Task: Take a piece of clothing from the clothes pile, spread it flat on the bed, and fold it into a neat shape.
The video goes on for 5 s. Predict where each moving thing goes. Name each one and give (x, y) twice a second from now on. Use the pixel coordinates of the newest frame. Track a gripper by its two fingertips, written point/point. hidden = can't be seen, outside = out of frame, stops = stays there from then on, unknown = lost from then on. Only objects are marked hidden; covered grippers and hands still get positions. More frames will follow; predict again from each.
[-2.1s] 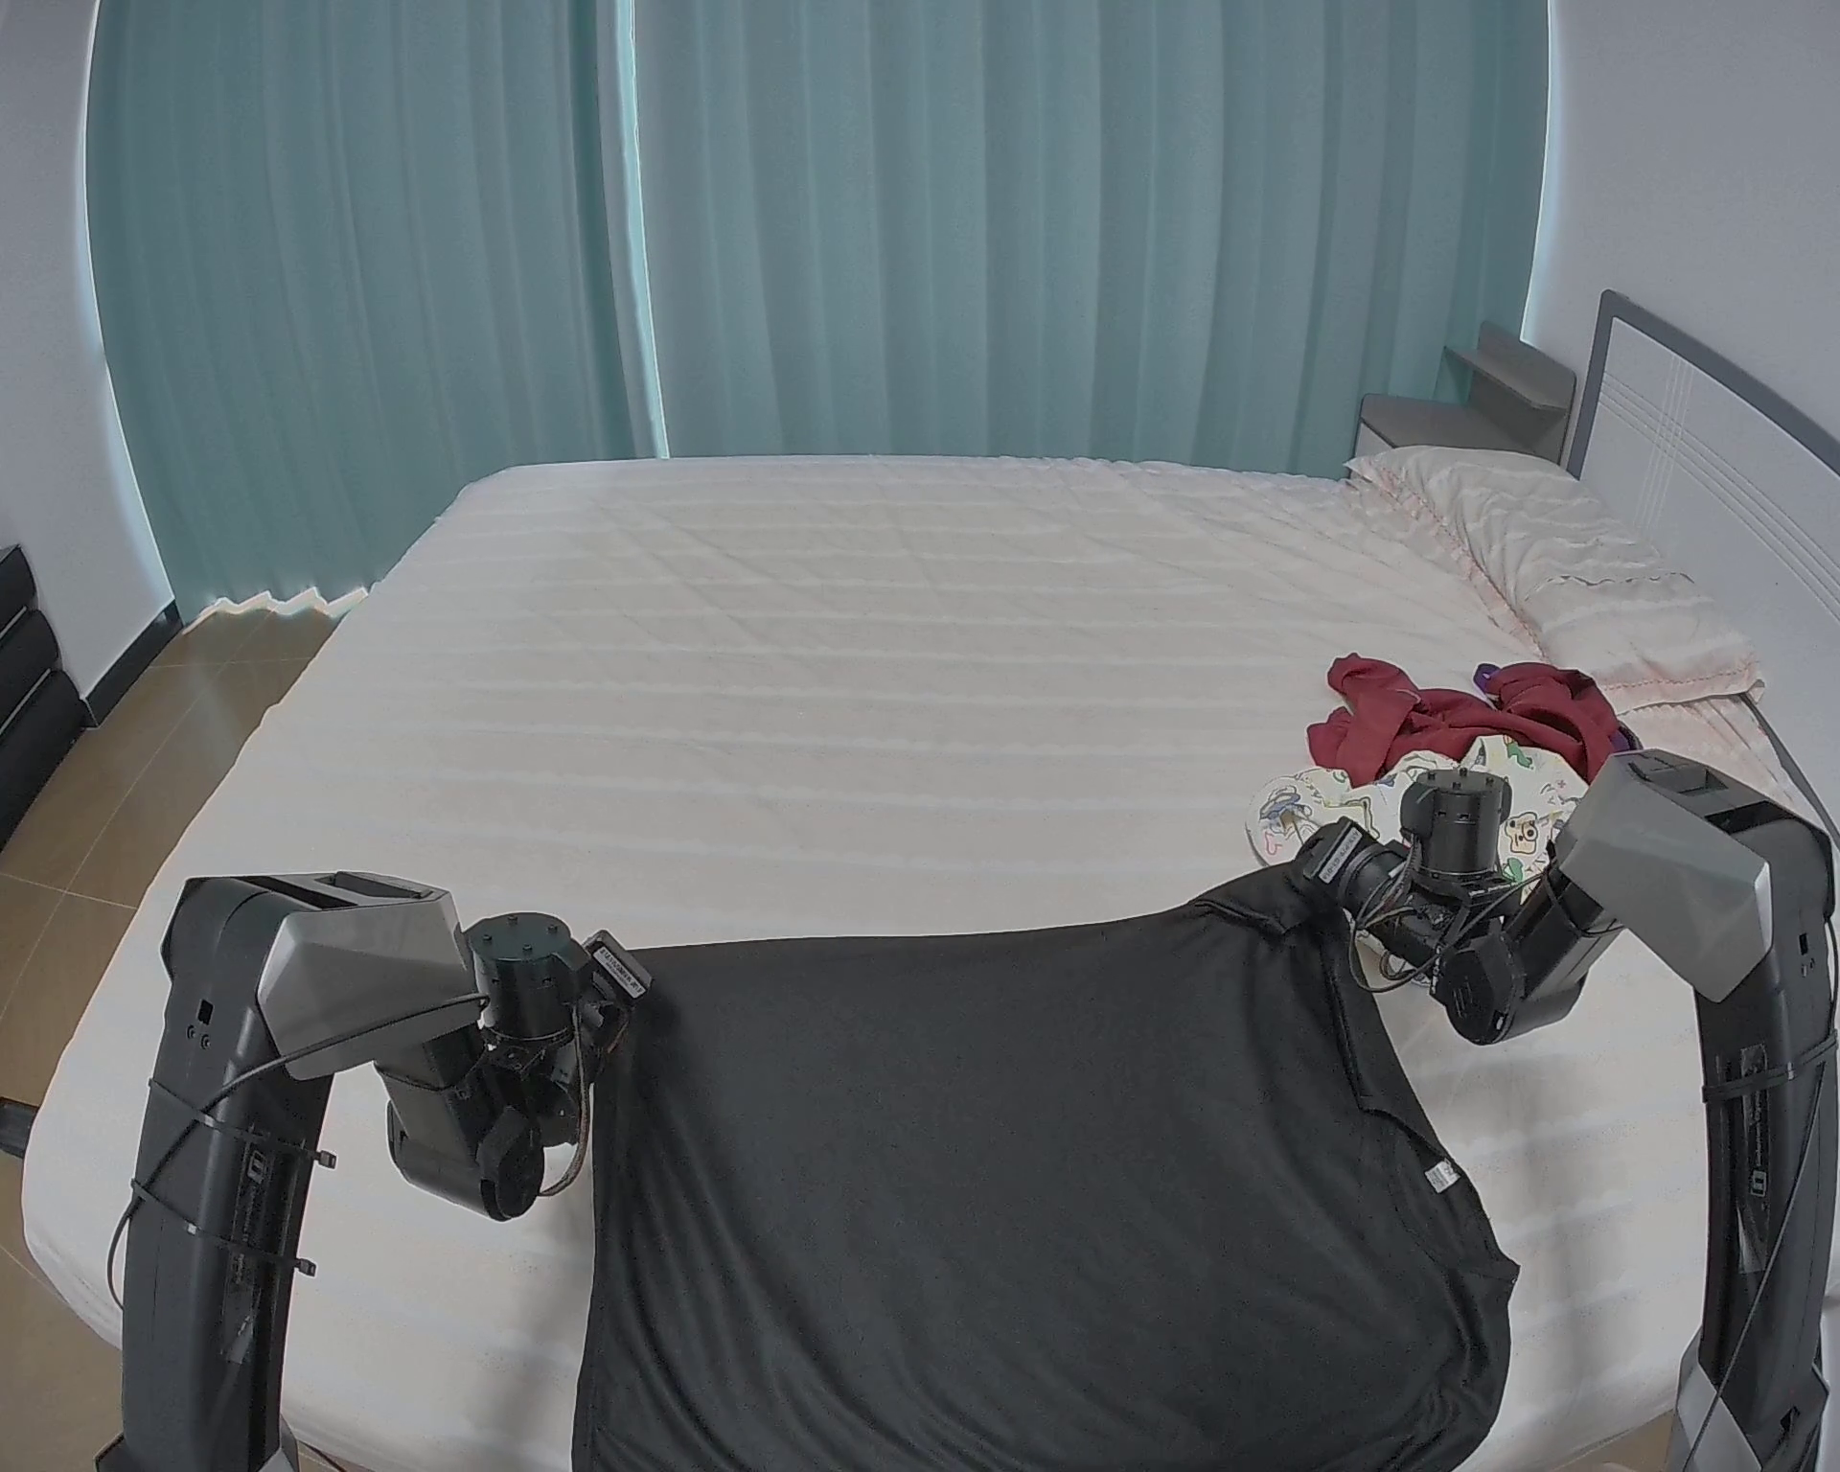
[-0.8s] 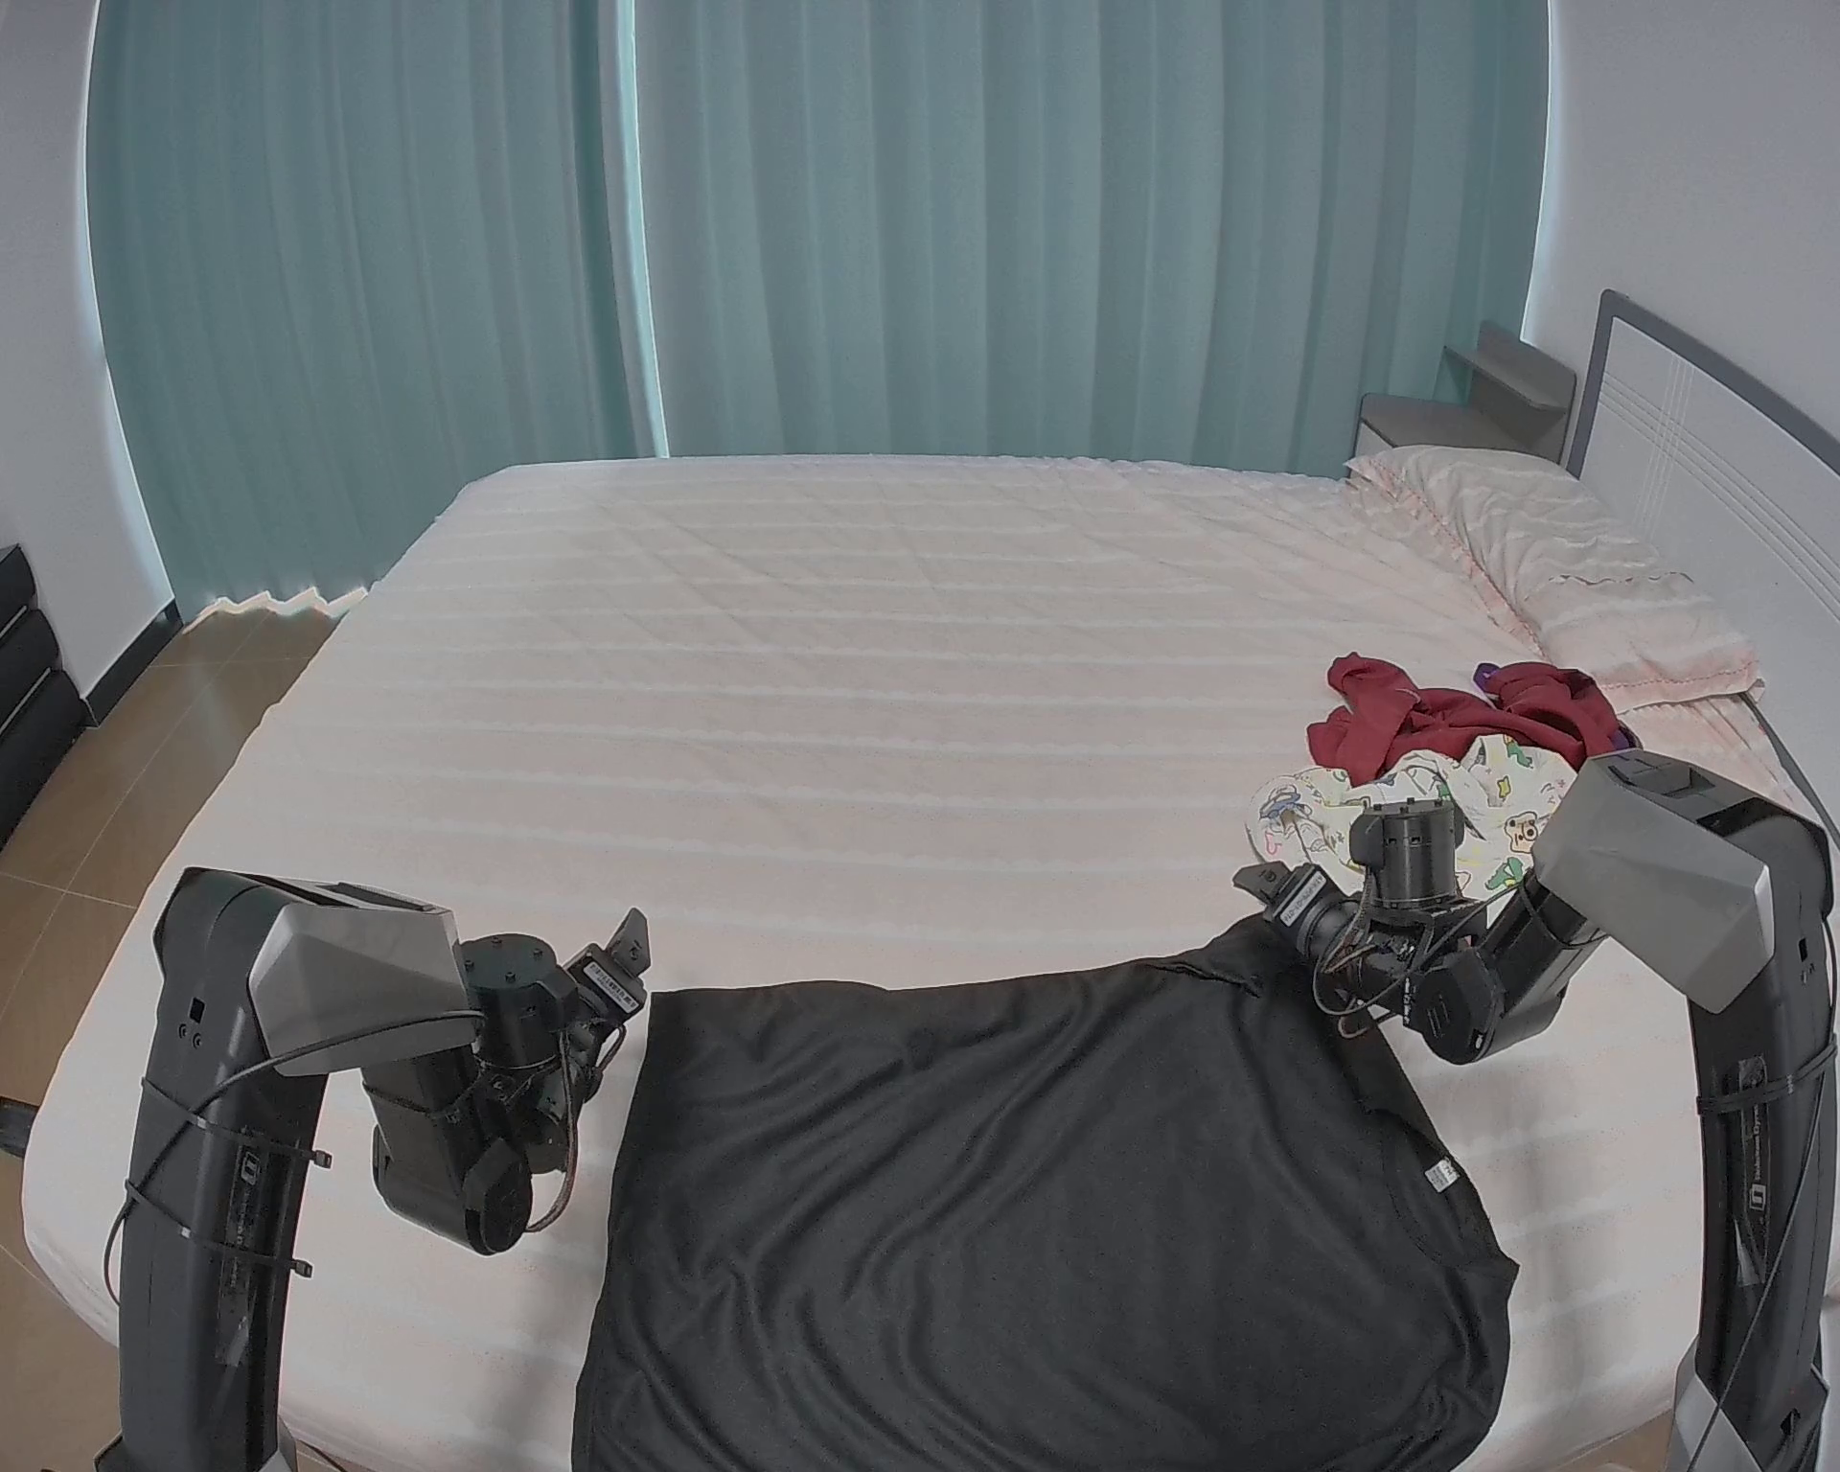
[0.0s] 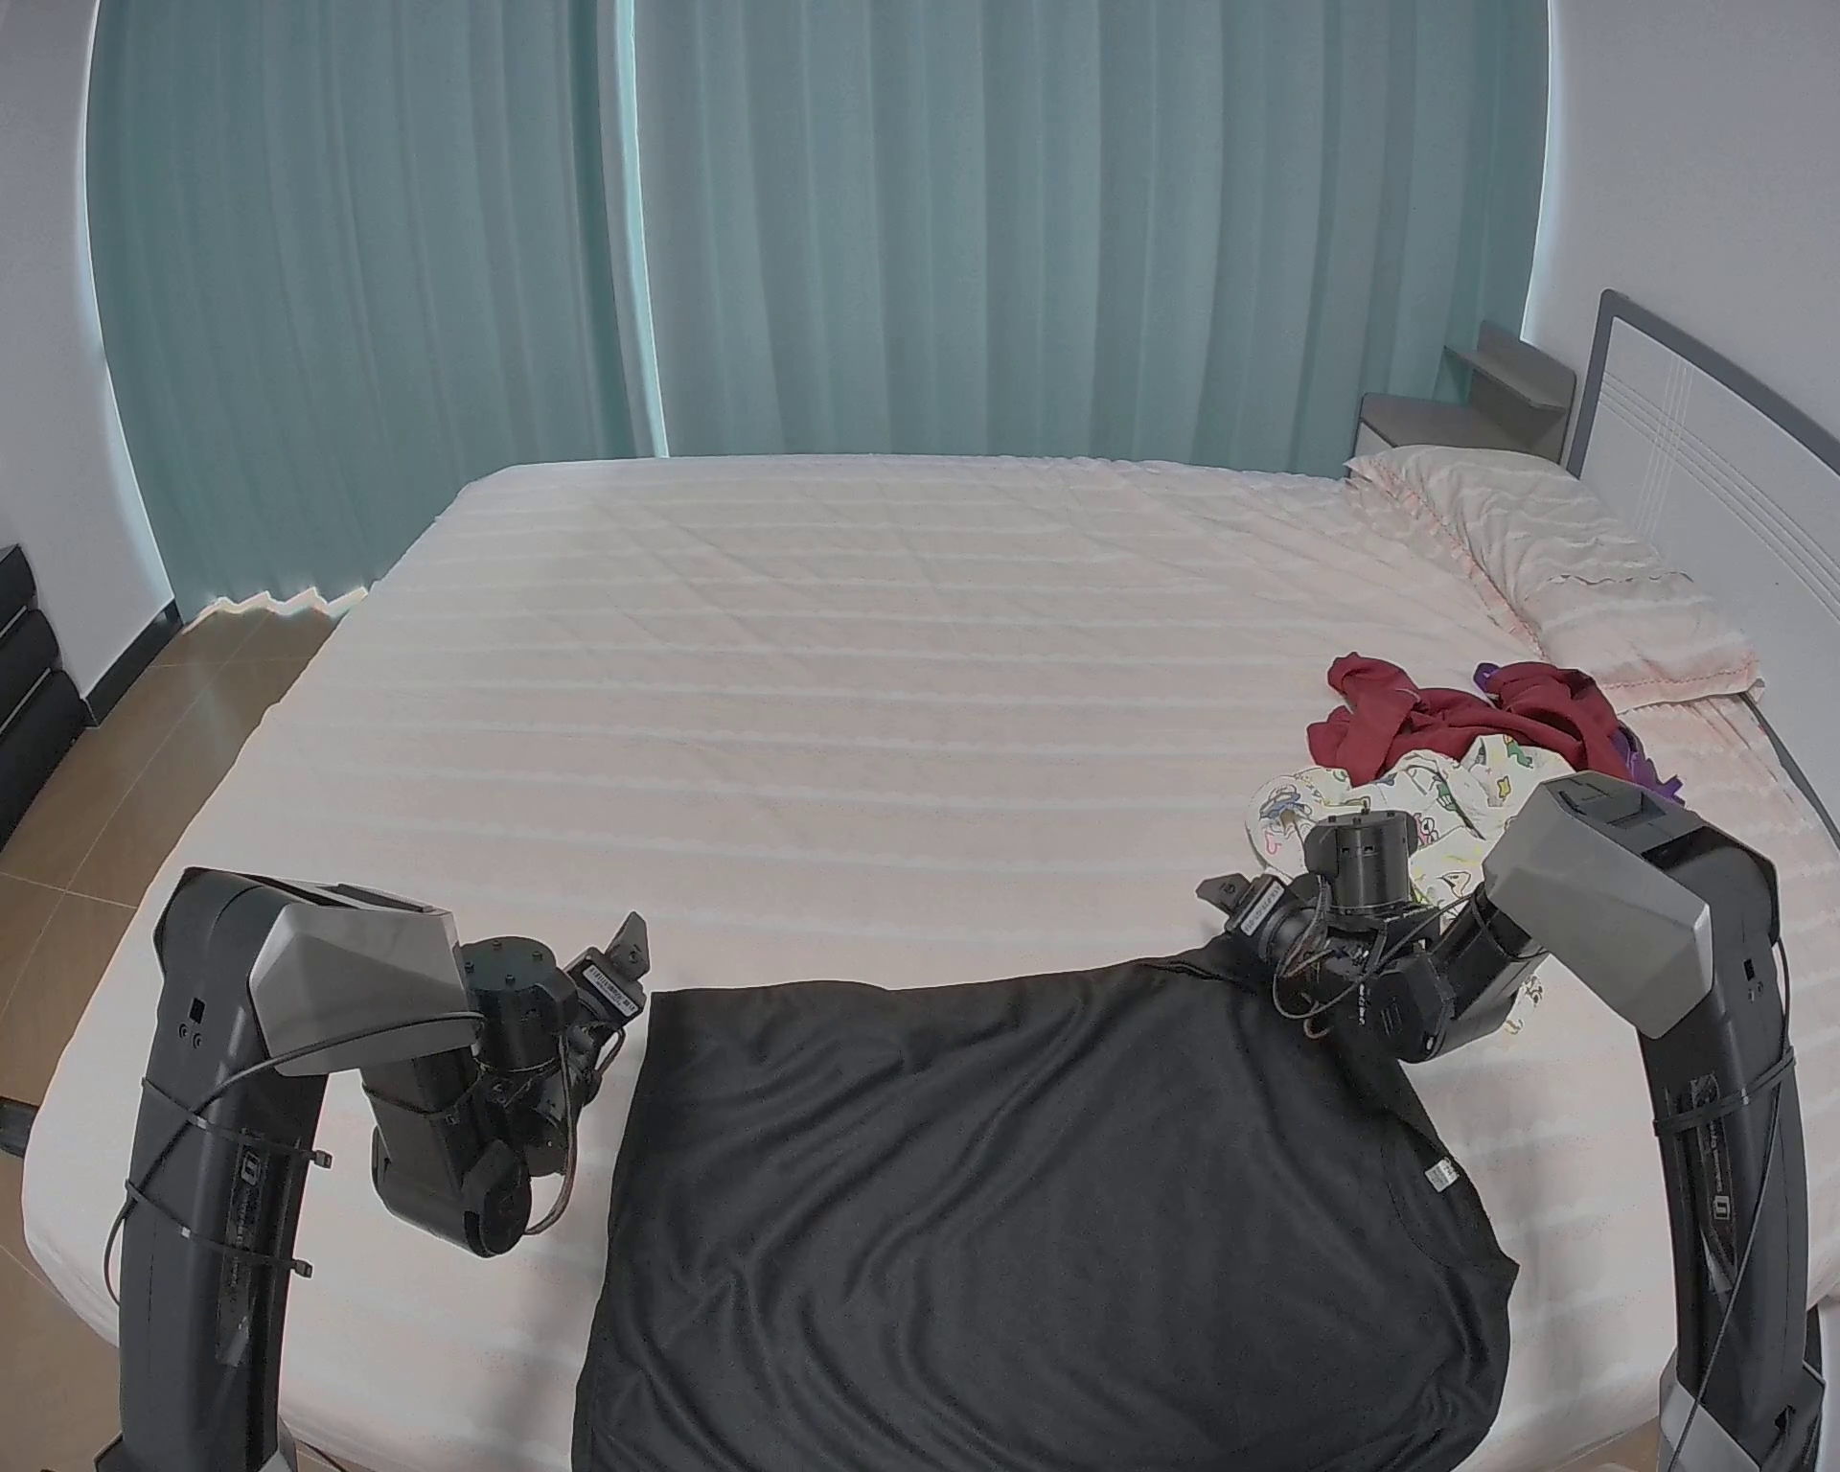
robot's right gripper: (1208, 888)/(1281, 958) (1220, 742)/(1283, 811) (1191, 728)/(1257, 793) (1200, 761)/(1272, 827) (1241, 800)/(1314, 865) (1337, 968)/(1433, 990) (1334, 1031)/(1434, 1032) (1378, 1012)/(1477, 1014) (1342, 998)/(1444, 998) (1363, 989)/(1461, 993) (1403, 975)/(1493, 990)

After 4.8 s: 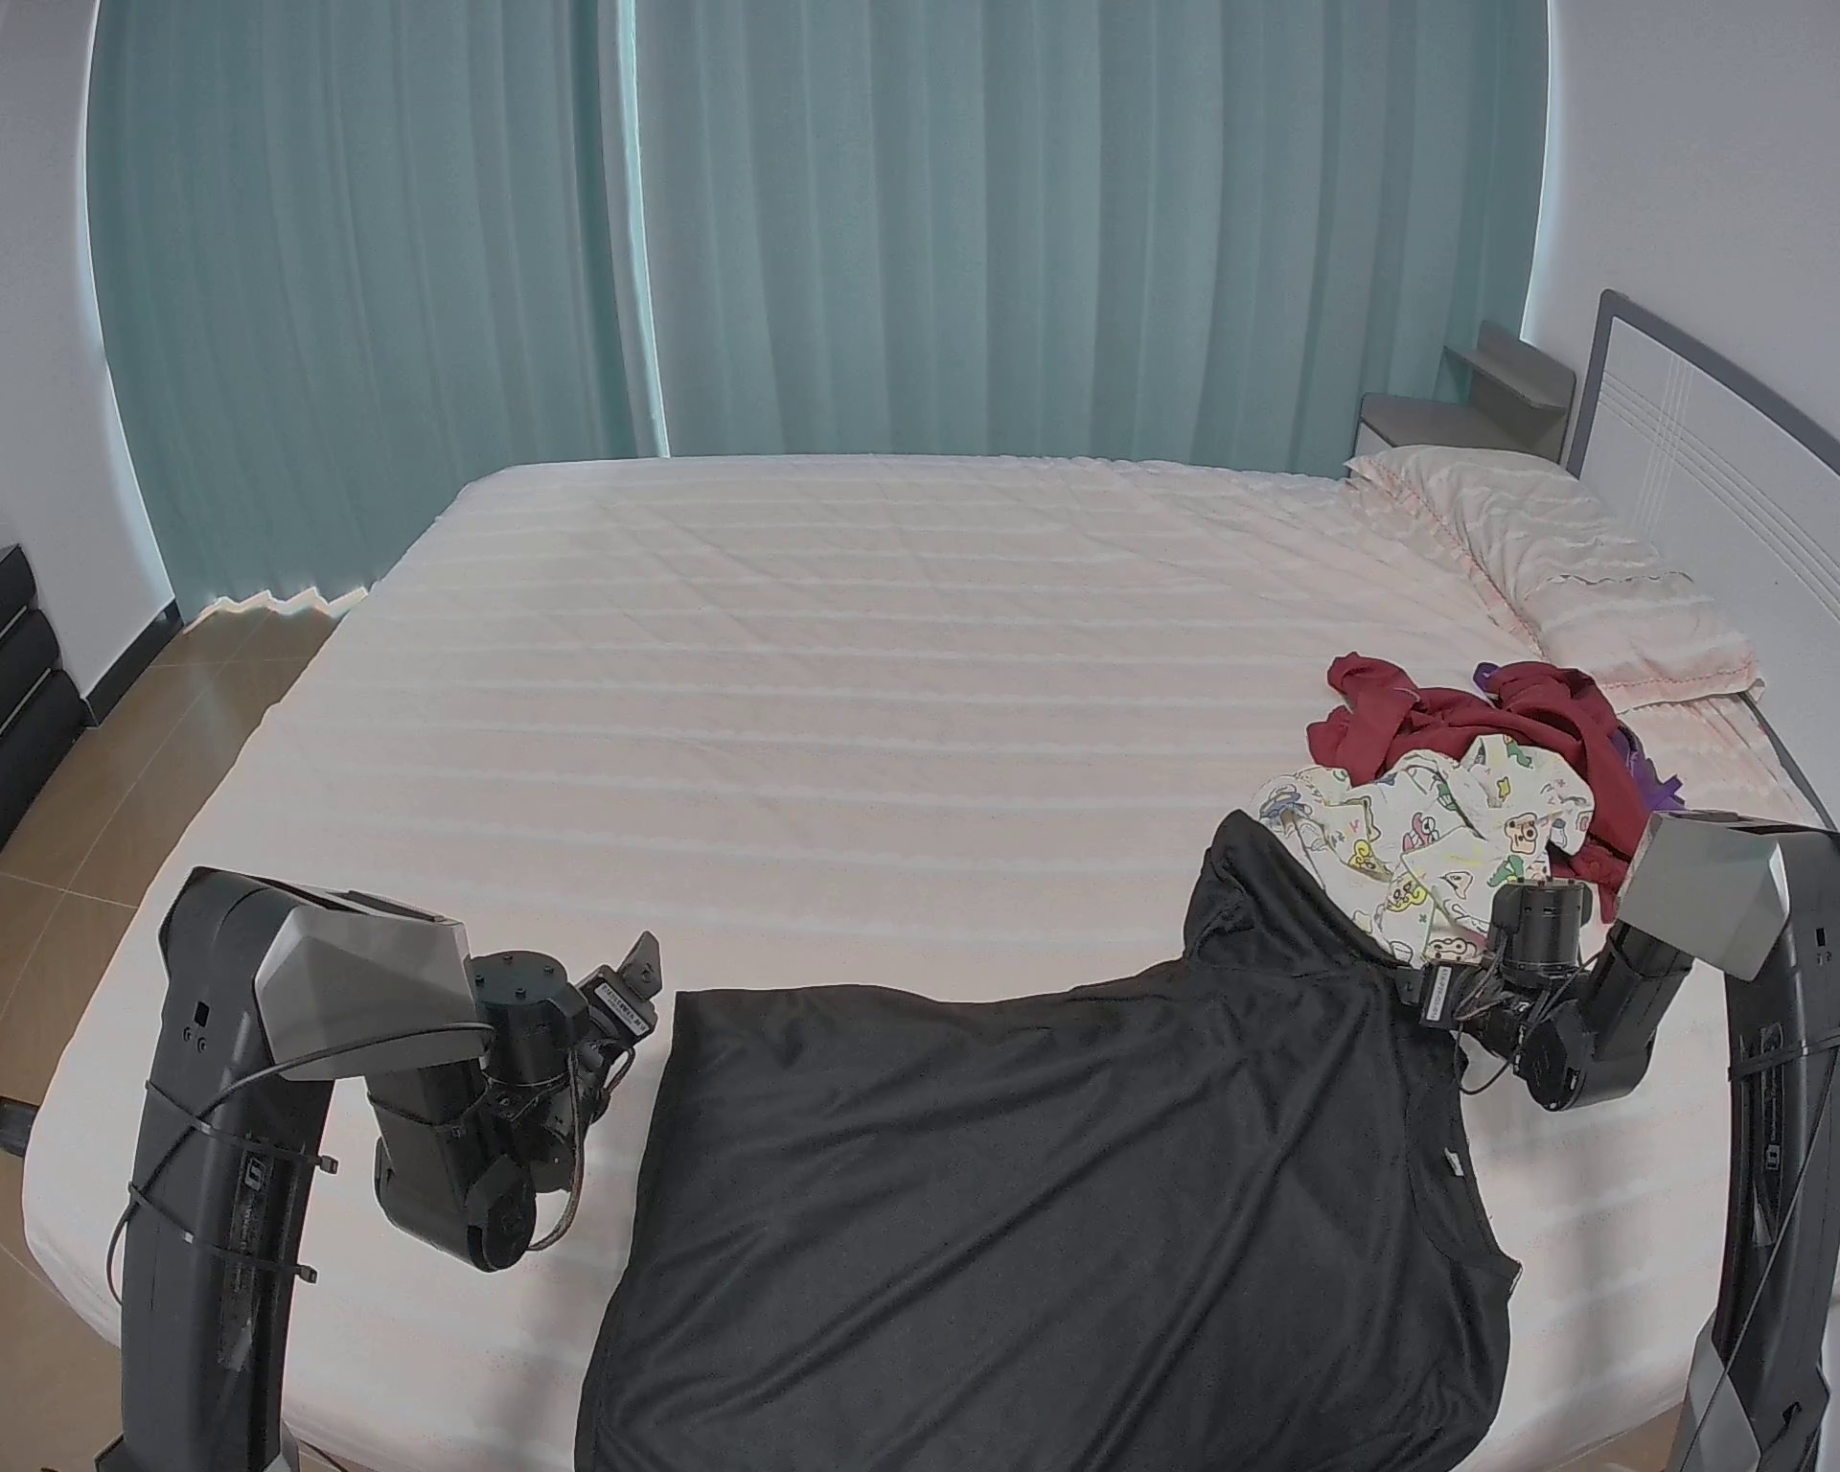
black T-shirt: (1072, 1222) (1072, 1222) (1072, 1222) (1072, 1222) (1070, 1220) (1044, 1208) (1024, 1205) (1024, 1208) (1026, 1210) (1030, 1167) (1030, 1078)
robot's left gripper: (559, 1007)/(646, 942) (567, 1009)/(654, 945) (604, 1011)/(703, 955) (644, 1002)/(750, 965) (682, 988)/(700, 982) (615, 941)/(621, 939) (583, 917)/(588, 915) (535, 945)/(619, 908) (520, 1033)/(613, 971) (569, 1157)/(669, 1099) (587, 1209)/(694, 1159)
robot's right gripper: (1408, 971)/(1501, 984) (1413, 955)/(1501, 975) (1401, 975)/(1470, 1032) (1391, 1019)/(1456, 1080) (1398, 1016)/(1463, 1077) (1404, 1014)/(1469, 1074) (1414, 1002)/(1478, 1065) (1414, 1004)/(1478, 1066) (1413, 1002)/(1478, 1065) (1400, 1018)/(1467, 1078) (1400, 1018)/(1467, 1078)

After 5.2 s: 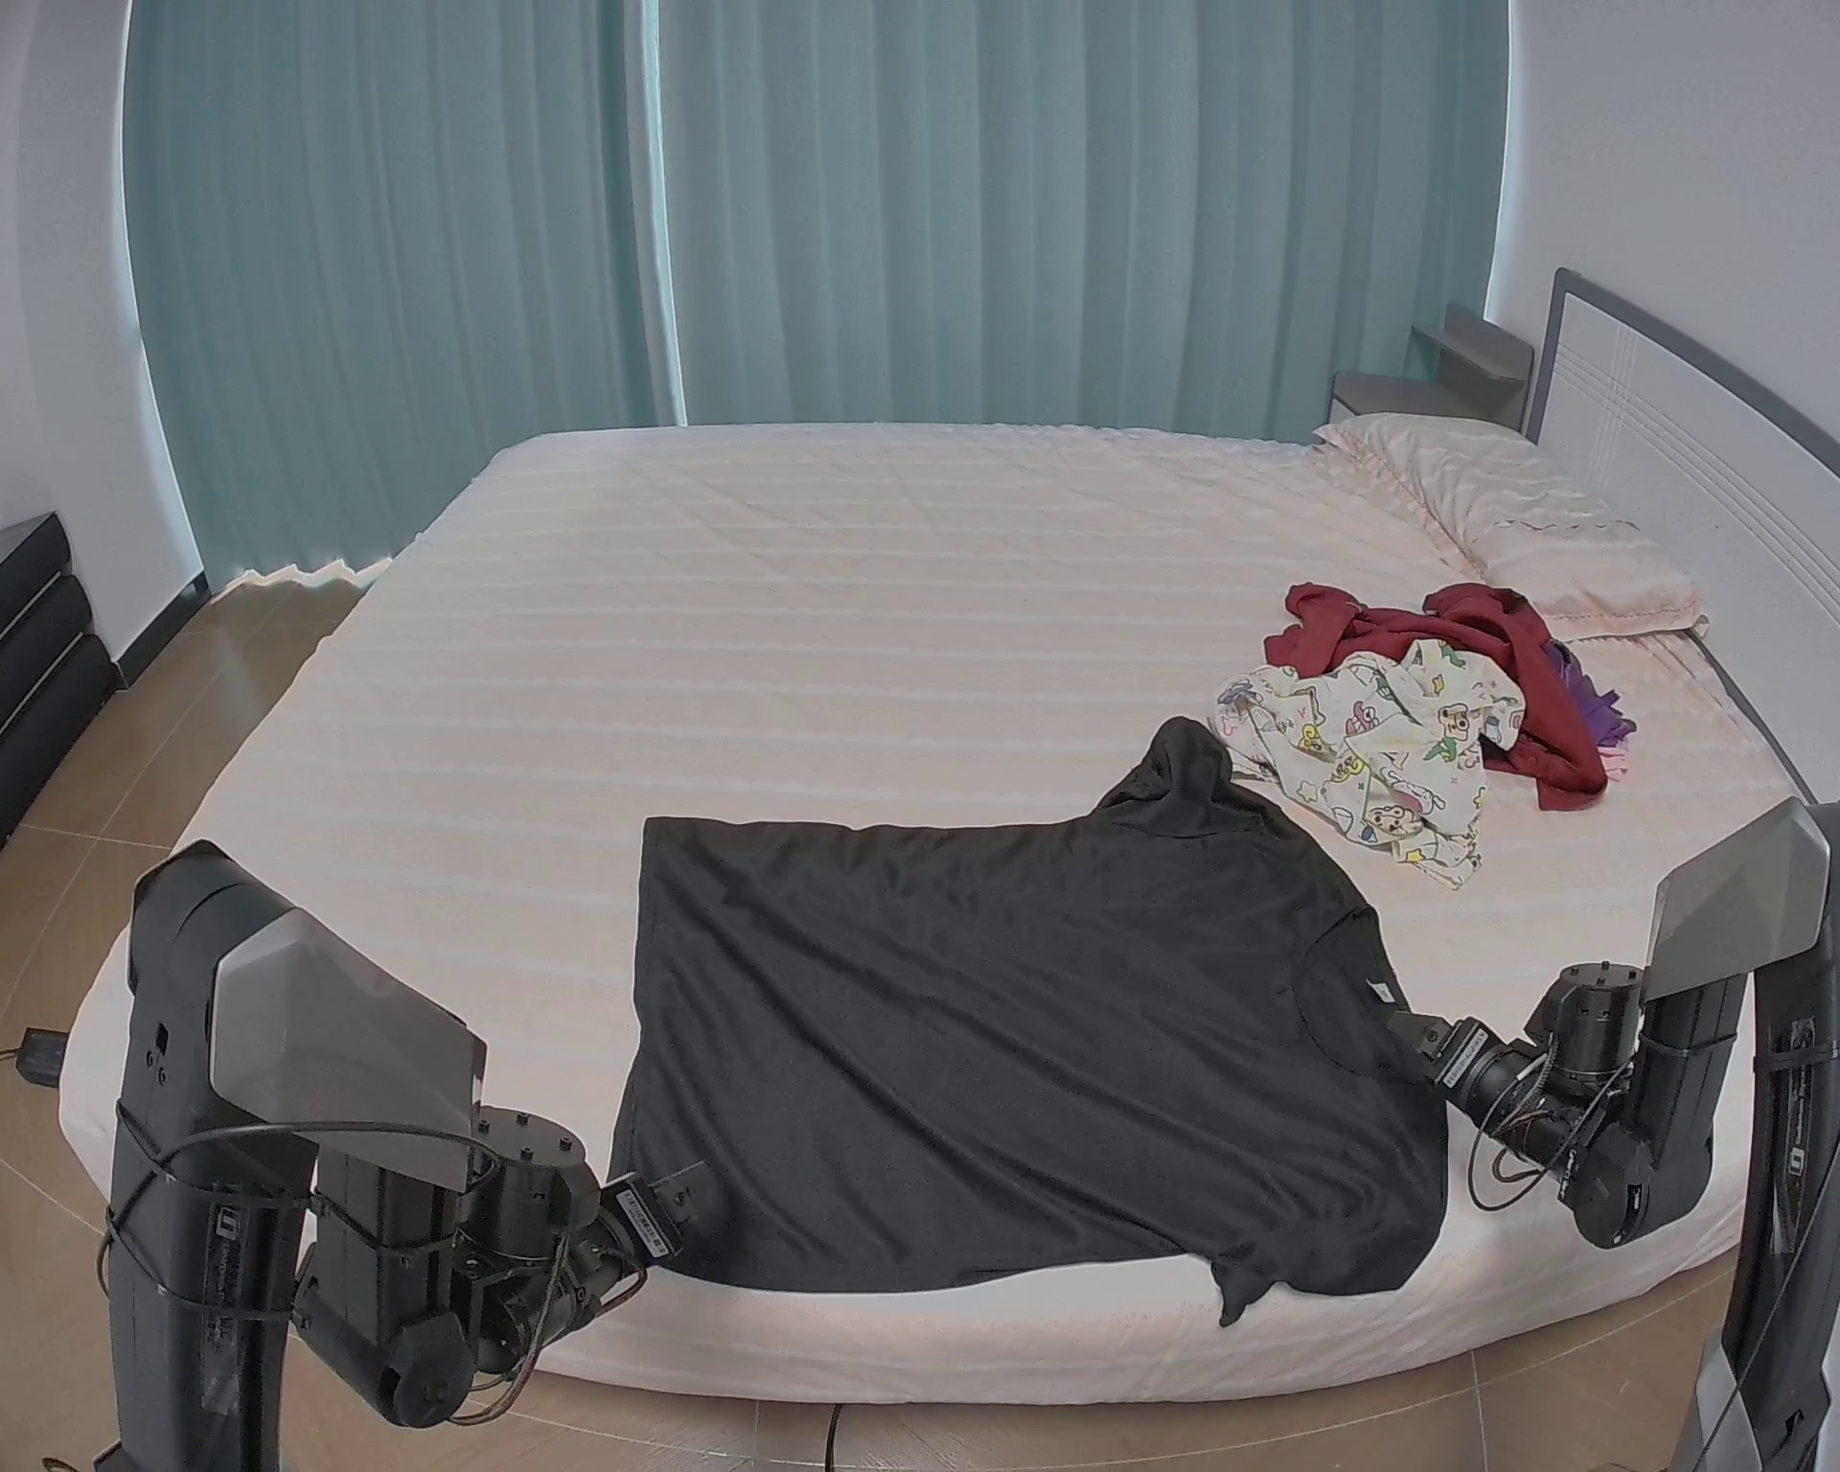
black T-shirt: (1029, 1038) (1027, 1017) (1026, 1009) (1025, 1009) (1020, 1009) (1013, 1005) (1005, 999) (996, 993) stops
robot's left gripper: (589, 1220)/(698, 1172) (597, 1244)/(710, 1202) (613, 1219)/(710, 1181) (616, 1212)/(623, 1209) (585, 1235)/(592, 1234) stops
robot's right gripper: (1399, 1018)/(1467, 1078) (1399, 1019)/(1467, 1078) (1386, 1039)/(1458, 1093) (1371, 1094)/(1451, 1134) (1366, 1120)/(1449, 1150) (1399, 1061)/(1404, 1063) (1398, 981)/(1403, 985) (1383, 981)/(1449, 1033) (1342, 1086)/(1413, 1118) (1340, 1095)/(1357, 1101) (1370, 1003)/(1374, 1006)

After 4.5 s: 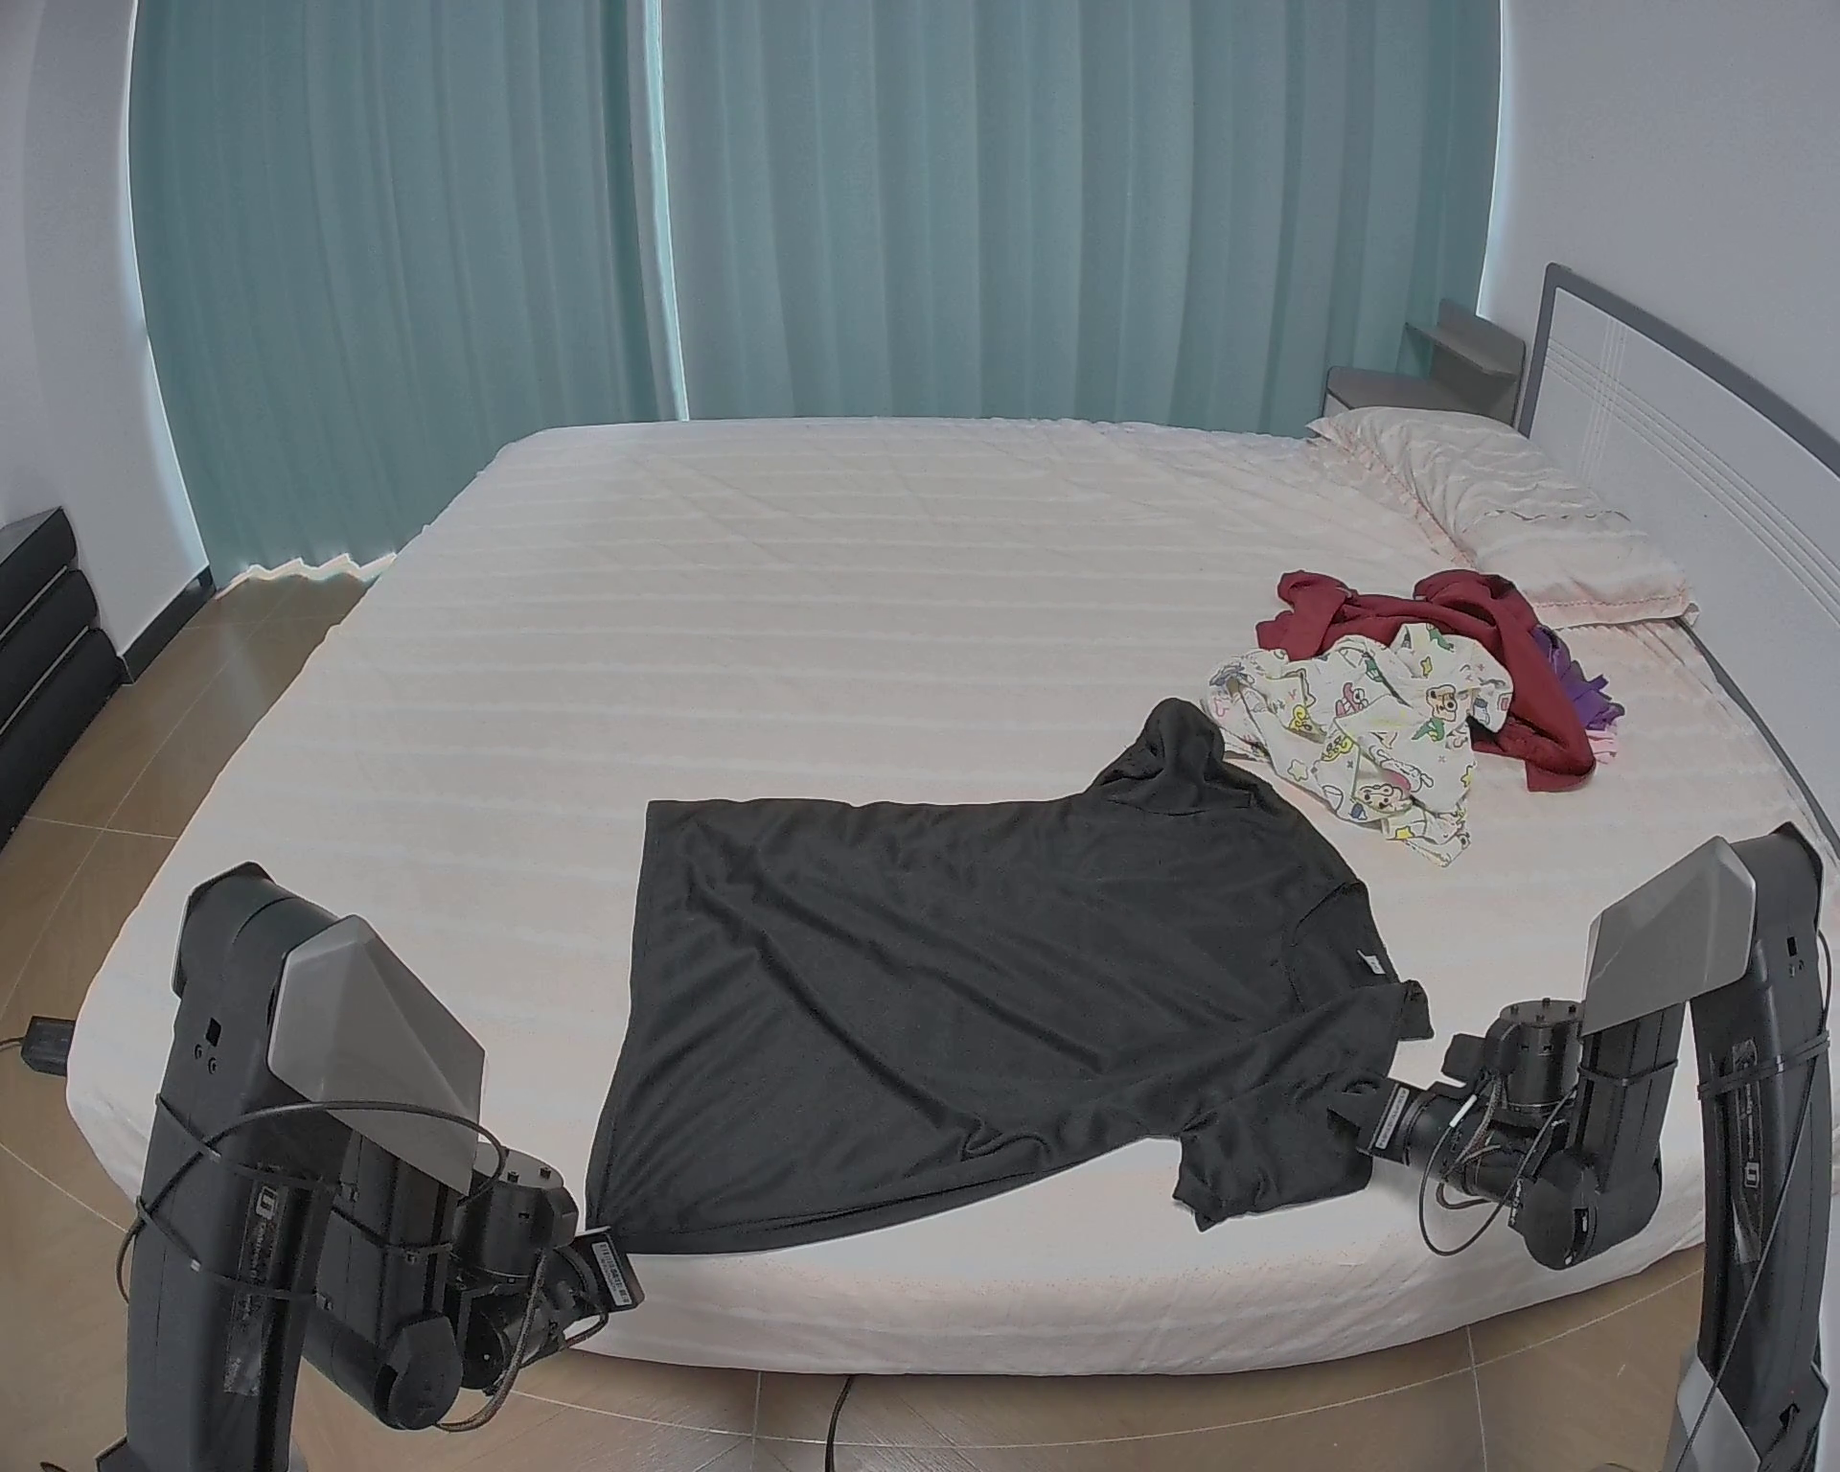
robot's right gripper: (1340, 1095)/(1357, 1101) (1370, 1003)/(1374, 1006) (1341, 1035)/(1408, 1066) (1335, 1104)/(1407, 1117) (1311, 1113)/(1361, 1122) (1358, 1119)/(1363, 1120) (1393, 1183)/(1398, 1183) (1365, 1161)/(1449, 1163) (1372, 1138)/(1424, 1148) (1390, 1040)/(1394, 1042) (1381, 1059)/(1430, 1090)

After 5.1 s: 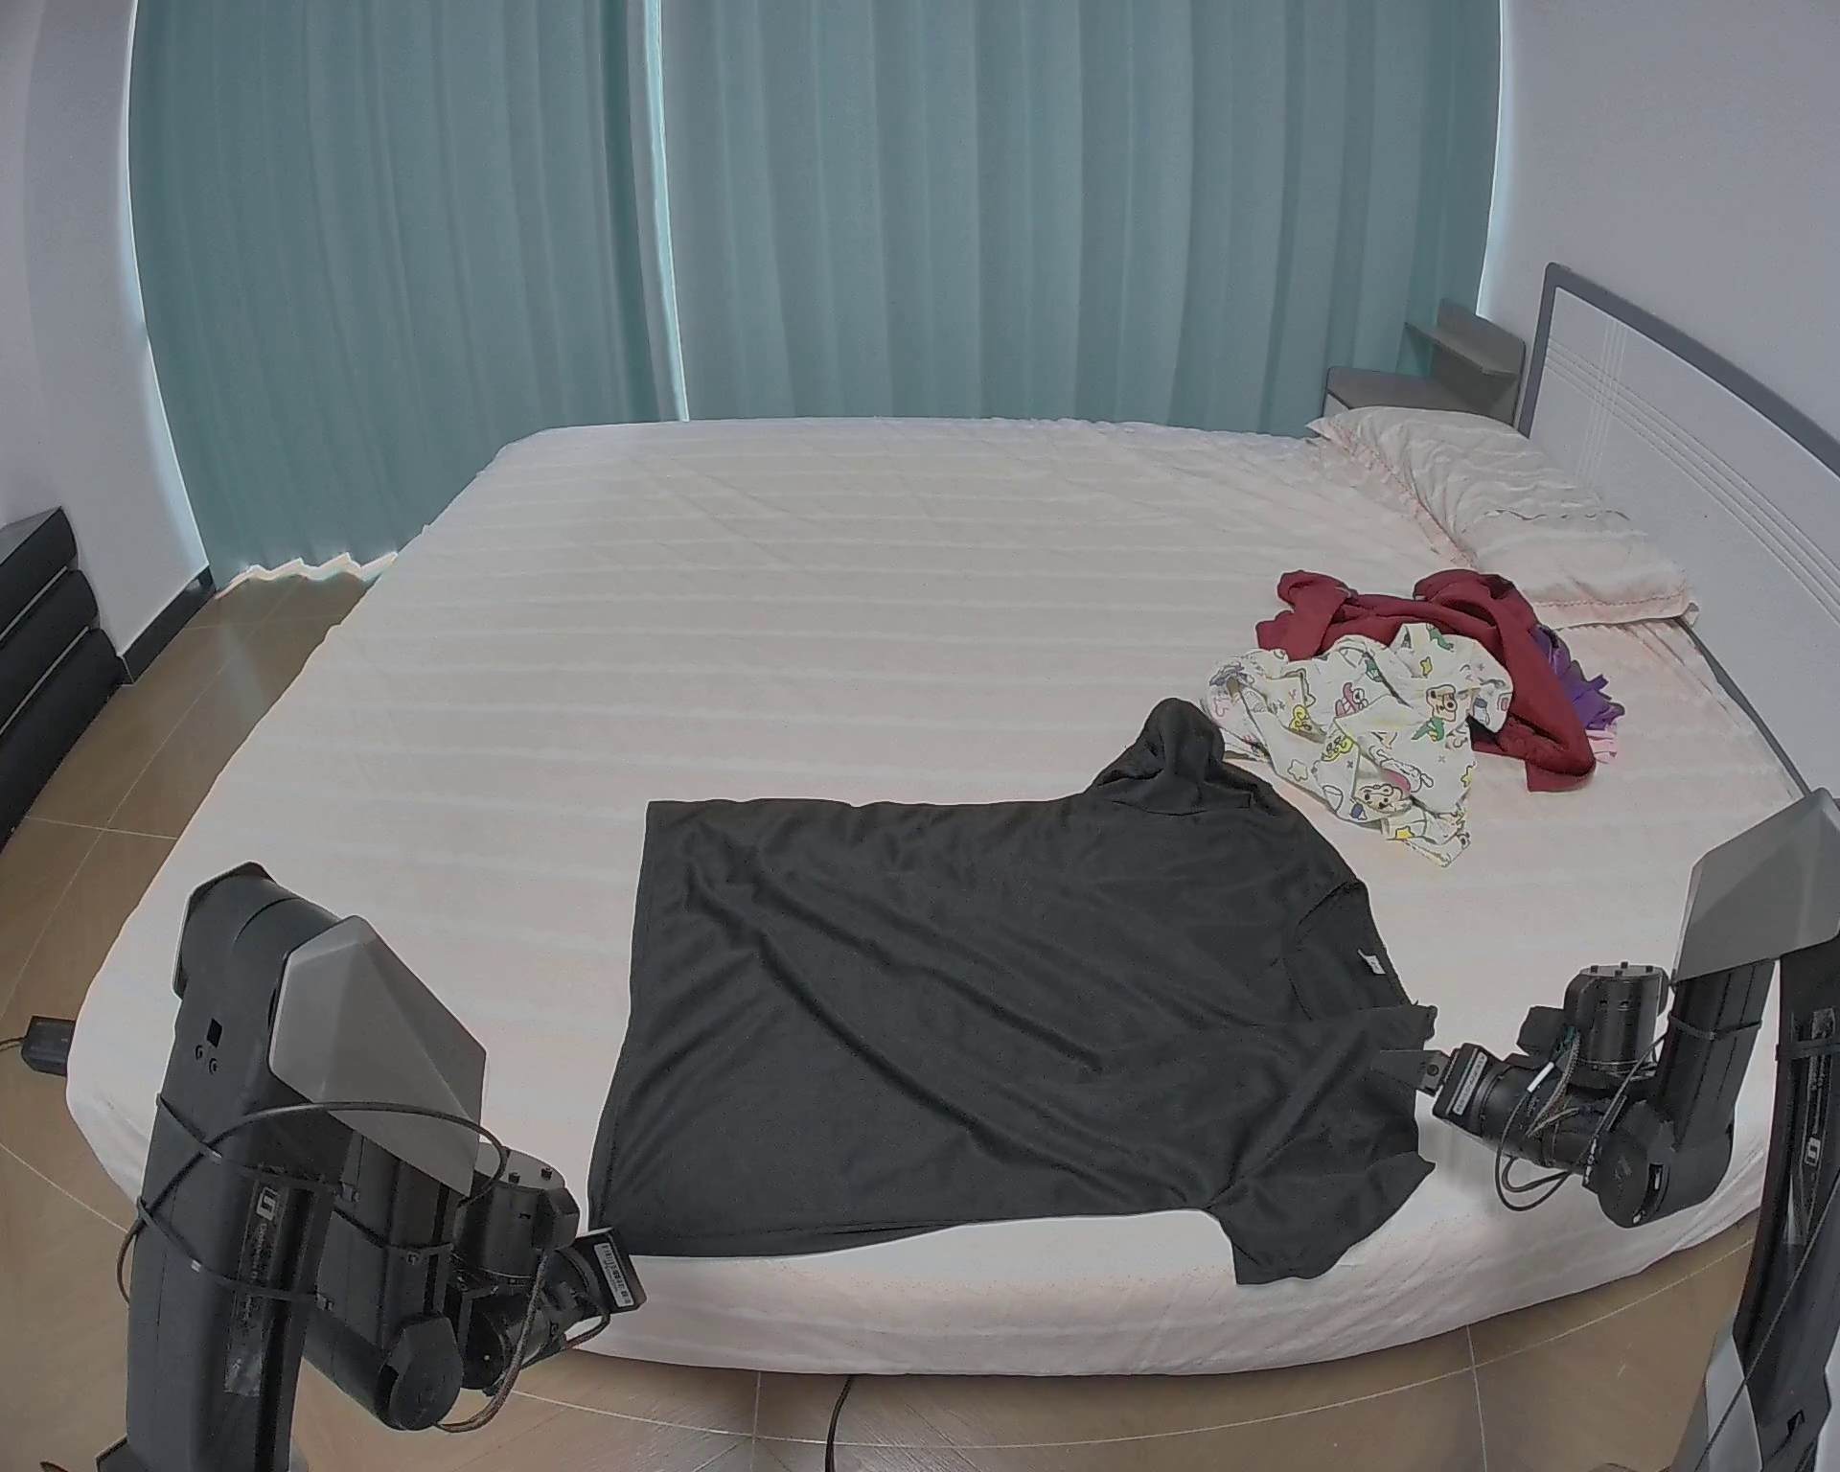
robot's left gripper: (594, 1250)/(600, 1249) (594, 1250)/(601, 1249) (594, 1250)/(601, 1249) (594, 1250)/(601, 1249) (595, 1251)/(601, 1250) (594, 1251)/(601, 1250) (596, 1252)/(603, 1250) (597, 1252)/(604, 1251) (596, 1252)/(603, 1250) (598, 1244)/(604, 1243) (576, 1201)/(582, 1199)
robot's right gripper: (1381, 1058)/(1446, 1099) (1374, 1079)/(1445, 1113) (1389, 1092)/(1393, 1094) (1408, 993)/(1411, 996) (1385, 978)/(1429, 1010) (1437, 977)/(1497, 1030) (1377, 1111)/(1438, 1137) (1313, 1180)/(1392, 1180) (1350, 1197)/(1358, 1197) (1398, 1209)/(1402, 1209) (1424, 1238)/(1429, 1236)

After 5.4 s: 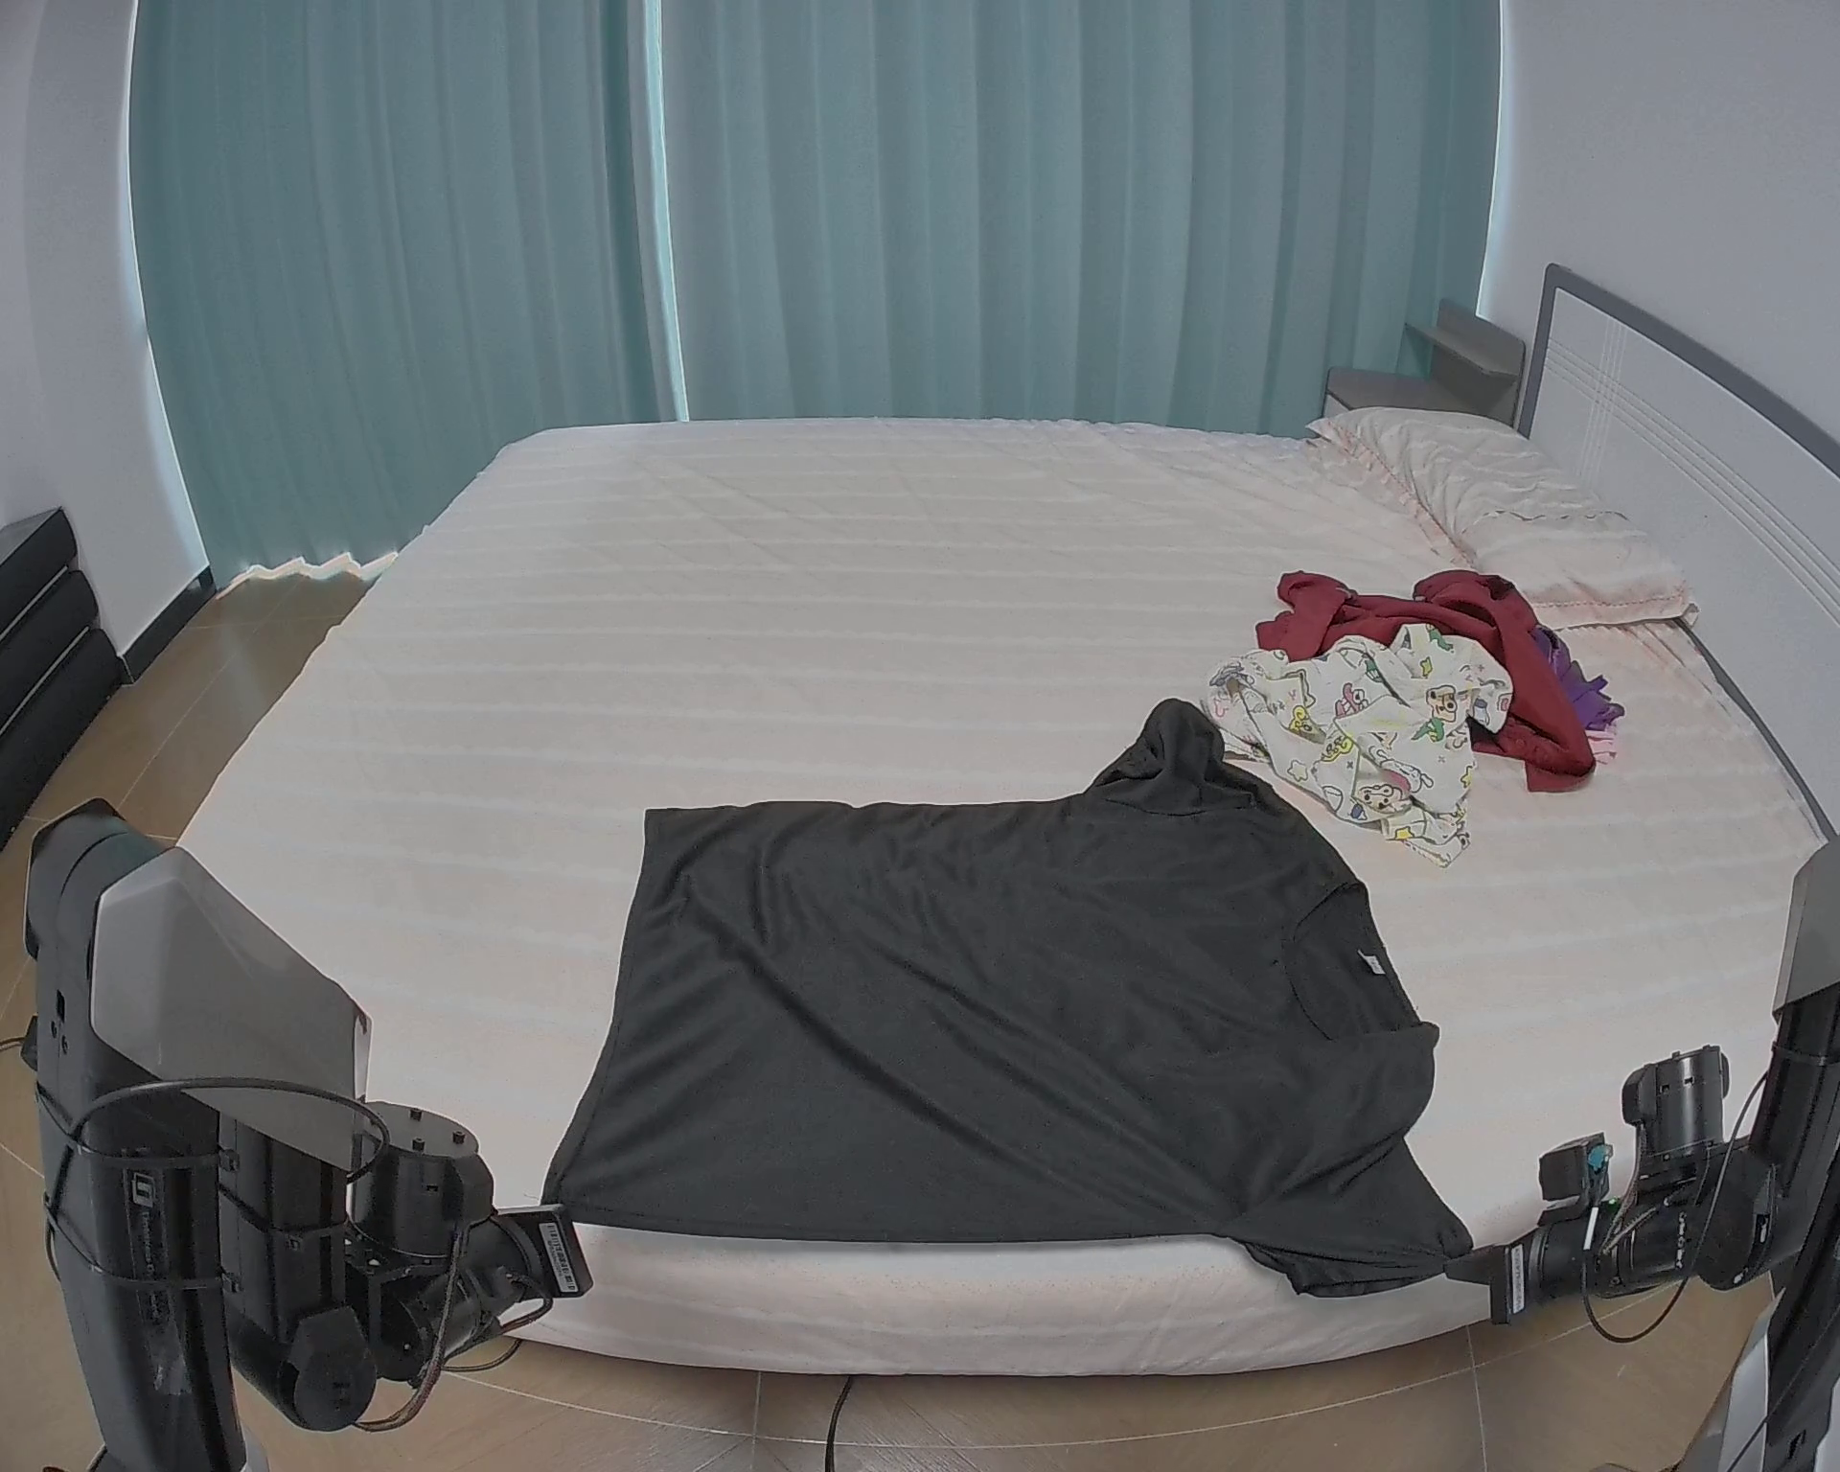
black T-shirt: (1018, 1018) (1015, 1046) (1015, 1067) (1015, 1063) (1015, 1060) (1016, 1052) (1018, 1038) (1020, 1024) stops
robot's left gripper: (545, 1214)/(552, 1213) (521, 1266)/(528, 1267) (511, 1281)/(518, 1282) (491, 1326)/(499, 1328) (504, 1287)/(511, 1288) (521, 1177)/(528, 1177) (505, 1173)/(513, 1172) (513, 1205)/(520, 1204) (540, 1125)/(547, 1124) (562, 1079)/(569, 1077) (580, 1083)/(586, 1082)
robot's right gripper: (1452, 1267)/(1457, 1265) (1462, 1310)/(1467, 1307) (1479, 1354)/(1484, 1351) (1485, 1344)/(1490, 1340) (1486, 1324)/(1490, 1320) (1462, 1131)/(1467, 1130) (1468, 1021)/(1474, 1020) (1463, 999)/(1469, 997) (1446, 967)/(1451, 966) (1400, 952)/(1405, 952) (1359, 944)/(1367, 946)

